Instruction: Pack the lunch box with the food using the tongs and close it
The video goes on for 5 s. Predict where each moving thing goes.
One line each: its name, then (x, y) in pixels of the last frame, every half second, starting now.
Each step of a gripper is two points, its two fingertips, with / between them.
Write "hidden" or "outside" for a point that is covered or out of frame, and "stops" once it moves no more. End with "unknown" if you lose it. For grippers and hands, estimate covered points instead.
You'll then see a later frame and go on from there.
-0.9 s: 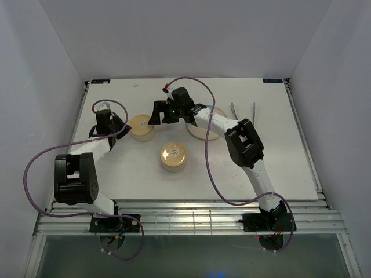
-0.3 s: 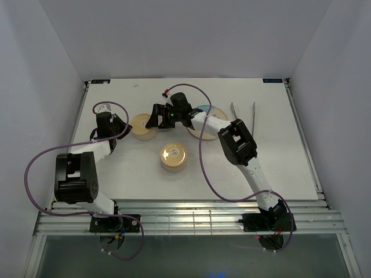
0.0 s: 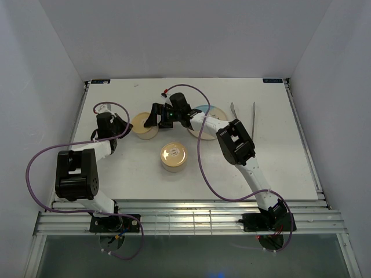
round tan lidded container: (145, 126) (145, 126) (150, 118) (168, 133) (174, 150) (174, 148) (175, 146) (177, 146) (176, 145) (176, 147) (174, 149)
robot's left gripper: (131, 127)/(131, 127) (132, 129)/(132, 129) (126, 127)/(139, 118) (134, 124)/(146, 119) (146, 134)/(156, 130) (148, 135)/(159, 131) (152, 138)/(163, 134) (159, 143)/(169, 140) (157, 143)/(168, 141) (154, 146)/(166, 144) (152, 144)/(164, 141)
robot's right gripper: (144, 126)/(155, 127) (146, 124)/(154, 126) (152, 110)/(159, 113) (171, 120)/(178, 121) (175, 142)/(182, 143) (173, 140)/(181, 142) (173, 139)/(183, 140) (174, 139)/(184, 140) (175, 138)/(185, 138) (176, 133)/(187, 132) (181, 137)/(185, 137)

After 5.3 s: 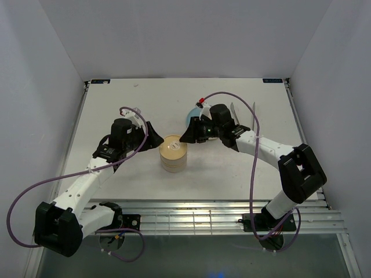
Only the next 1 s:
robot's left gripper: (151, 142)/(163, 140) (149, 117)/(165, 115) (143, 127)/(158, 130)
robot's right gripper: (180, 140)/(184, 139) (187, 126)/(200, 125) (223, 123)/(241, 121)

